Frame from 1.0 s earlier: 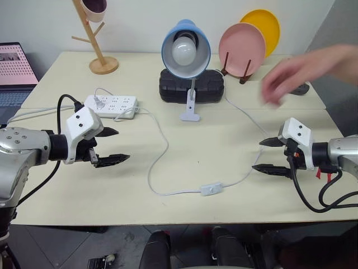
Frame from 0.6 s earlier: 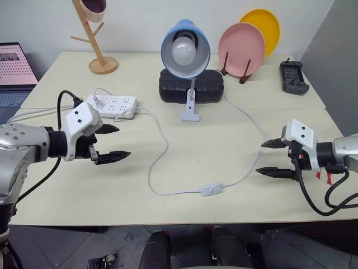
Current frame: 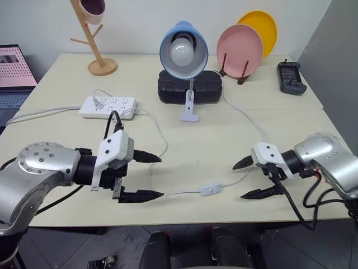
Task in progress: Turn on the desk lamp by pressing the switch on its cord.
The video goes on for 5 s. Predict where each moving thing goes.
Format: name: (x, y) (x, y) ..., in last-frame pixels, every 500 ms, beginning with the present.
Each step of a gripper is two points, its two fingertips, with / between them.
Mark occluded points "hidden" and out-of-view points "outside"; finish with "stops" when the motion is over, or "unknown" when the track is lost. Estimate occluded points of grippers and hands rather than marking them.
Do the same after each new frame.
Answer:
white inline cord switch: (211, 189) (211, 189) (211, 189) (206, 165) (200, 141) (195, 126) (197, 133) (196, 136) stops
left gripper: (162, 161)/(164, 194) (164, 170)/(163, 205) (164, 171)/(164, 206) (167, 166)/(171, 195) (170, 161)/(179, 184) (178, 143)/(189, 153) (188, 132)/(195, 133) (196, 132)/(201, 130) (197, 133)/(201, 130) (197, 133)/(200, 131) (186, 133)/(191, 137)
right gripper: (233, 169)/(241, 197) (219, 175)/(229, 200) (211, 180)/(221, 202) (208, 162)/(213, 176) (205, 145)/(206, 151) (202, 134)/(200, 135) (204, 141)/(202, 142) (204, 144)/(201, 146) stops

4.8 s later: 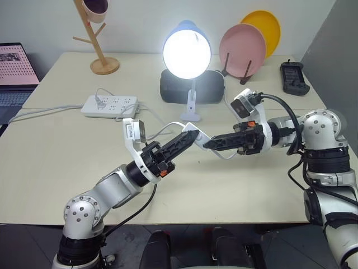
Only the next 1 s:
white inline cord switch: (197, 136) (195, 140) (192, 143)
left gripper: (197, 132)/(200, 131) (169, 135)/(177, 146) (142, 137)/(154, 161)

